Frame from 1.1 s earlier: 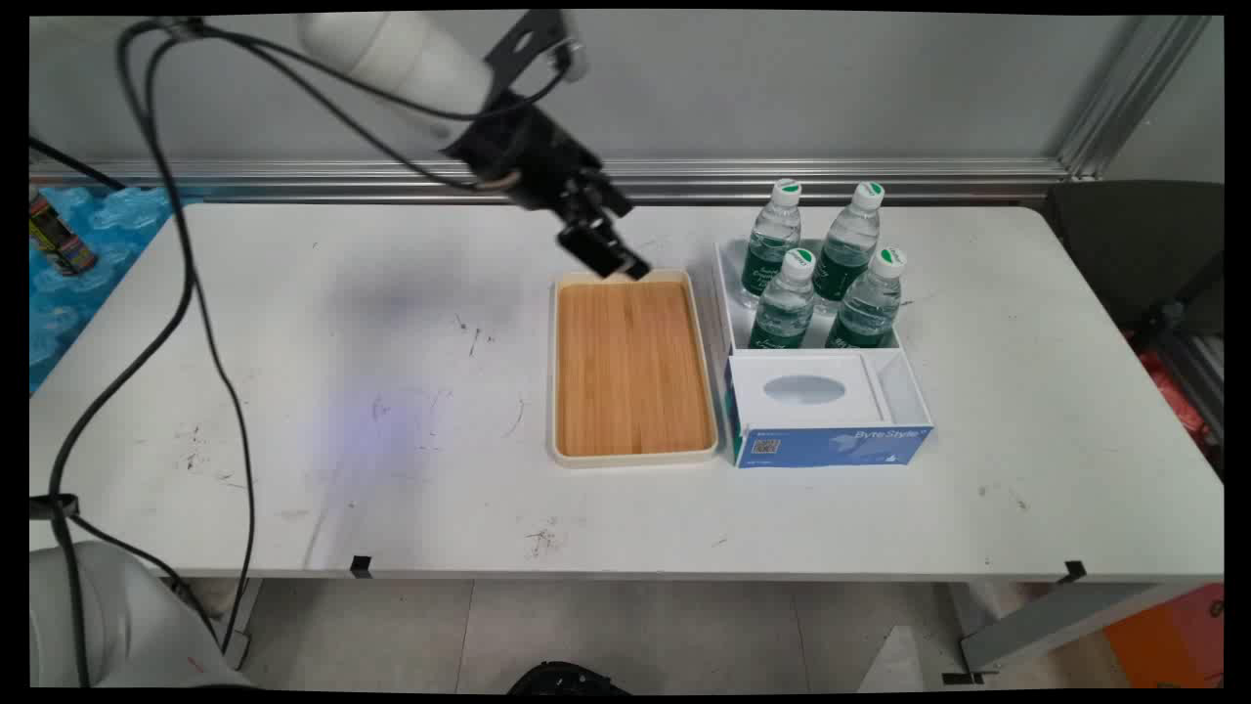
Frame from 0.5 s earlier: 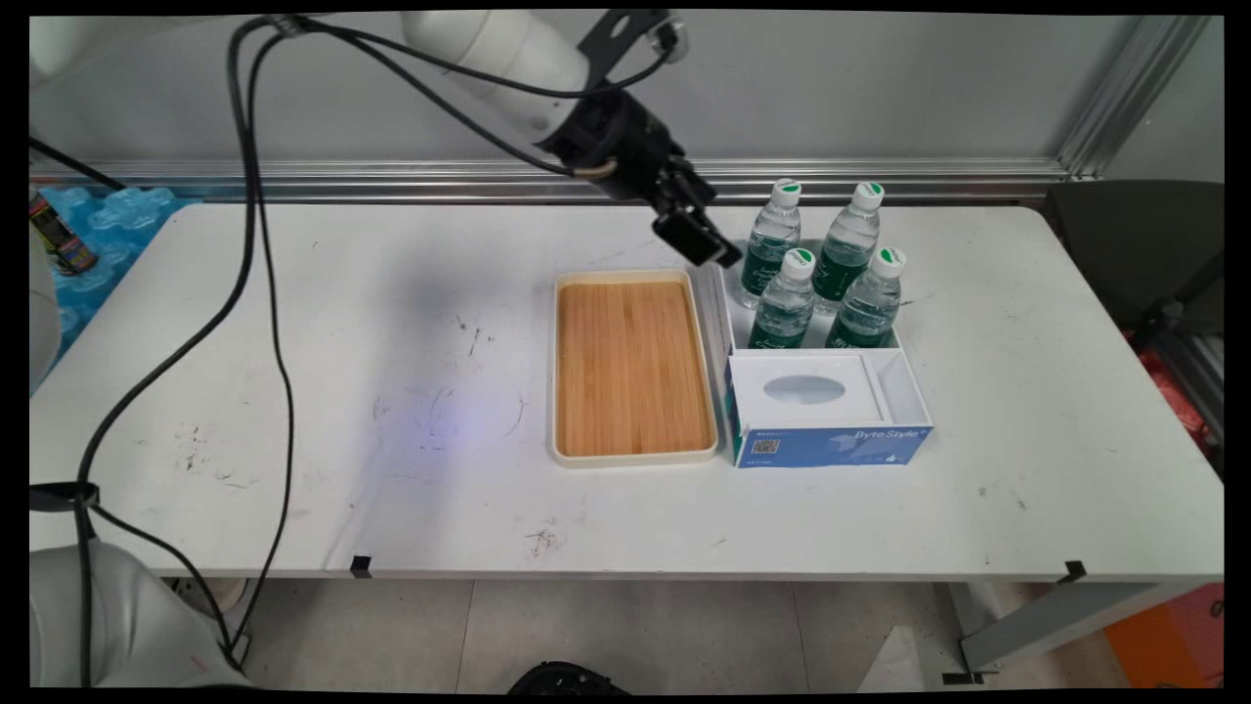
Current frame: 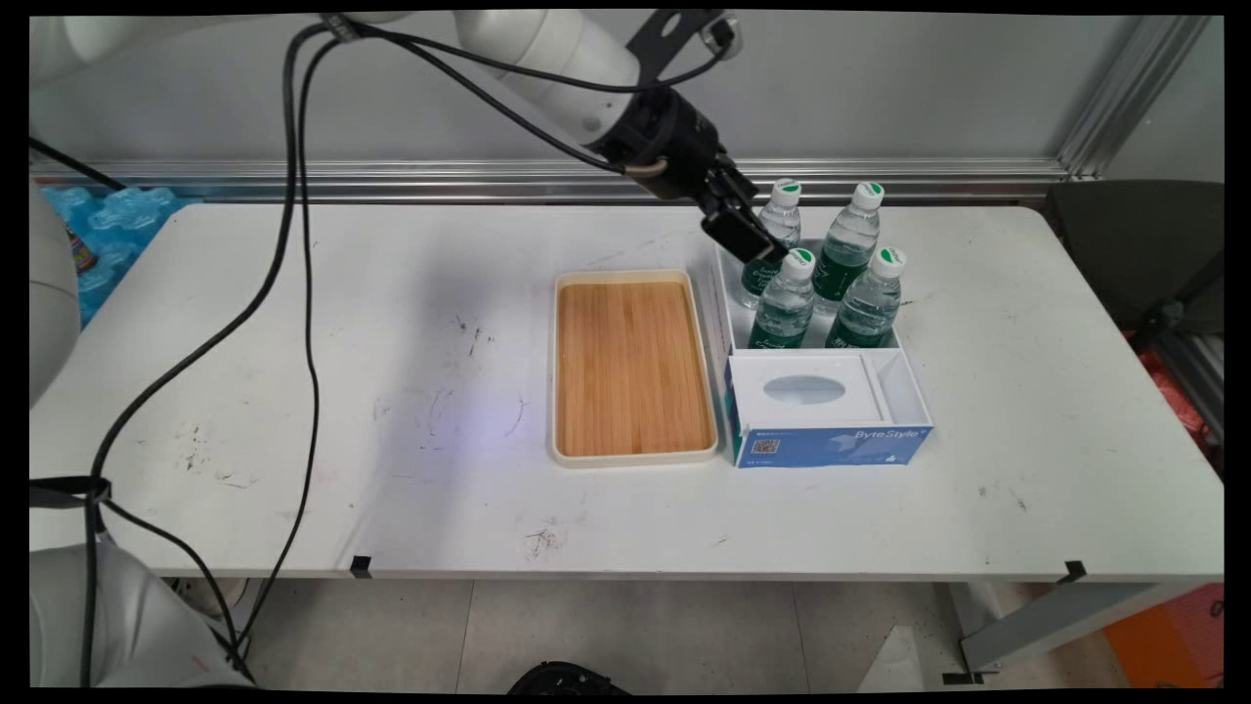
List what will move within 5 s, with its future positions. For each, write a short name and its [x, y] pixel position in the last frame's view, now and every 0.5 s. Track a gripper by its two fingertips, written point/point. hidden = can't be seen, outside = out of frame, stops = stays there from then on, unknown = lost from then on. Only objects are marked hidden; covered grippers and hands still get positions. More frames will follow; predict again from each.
water bottle with green label: [782, 321] [782, 321] [782, 321] [782, 321] [782, 321] [782, 321] [783, 319] [784, 319] [786, 297] [769, 271] [729, 261]
black robot gripper: [778, 256]/[754, 194] [793, 276]/[769, 210] [792, 293]/[774, 227] [793, 300]/[776, 234] [794, 306]/[778, 240] [795, 312]/[780, 246] [799, 309]/[789, 266] [801, 306]/[794, 278] [803, 281]/[796, 253] [786, 252]/[778, 224] [744, 242]/[736, 213]

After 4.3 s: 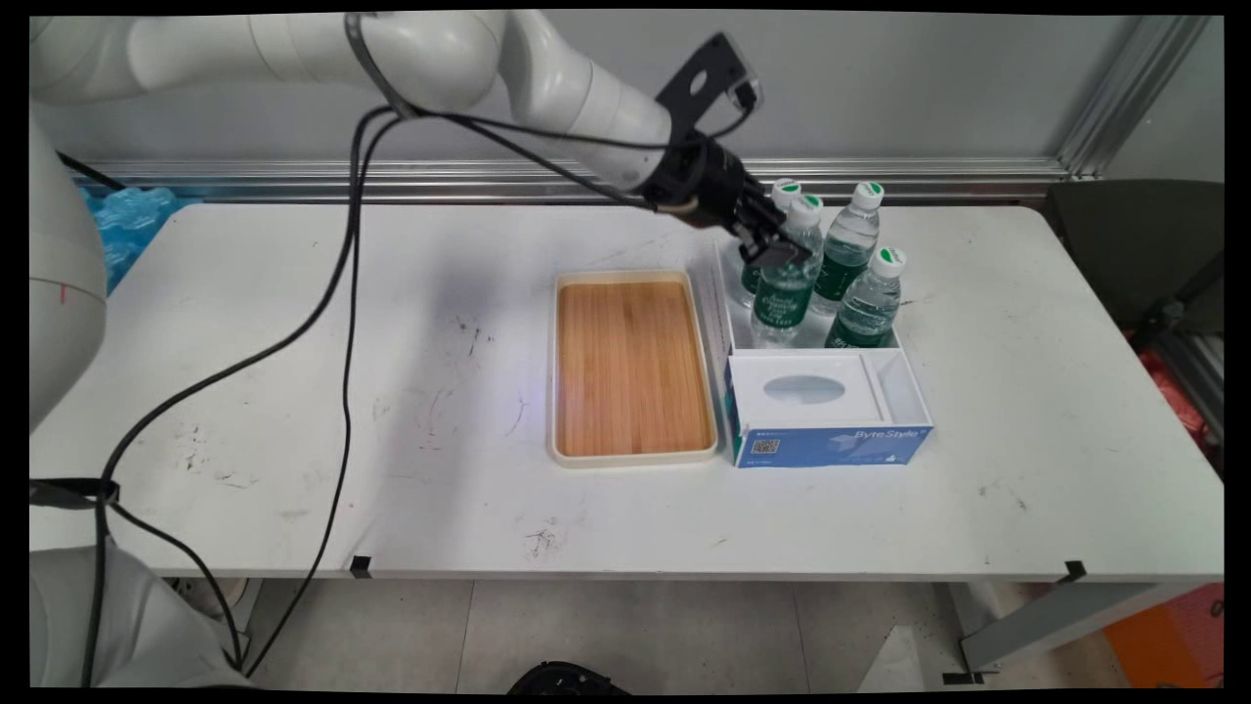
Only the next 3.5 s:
water bottle with green label: [788, 276] [748, 266] [708, 256] [671, 255] [656, 292] [661, 323] [672, 337] [678, 340]
black robot gripper: [805, 256]/[798, 229] [763, 246]/[756, 218] [722, 237]/[714, 208] [682, 236]/[674, 206] [664, 279]/[658, 248] [670, 310]/[663, 279] [682, 324]/[674, 293] [688, 329]/[680, 297]

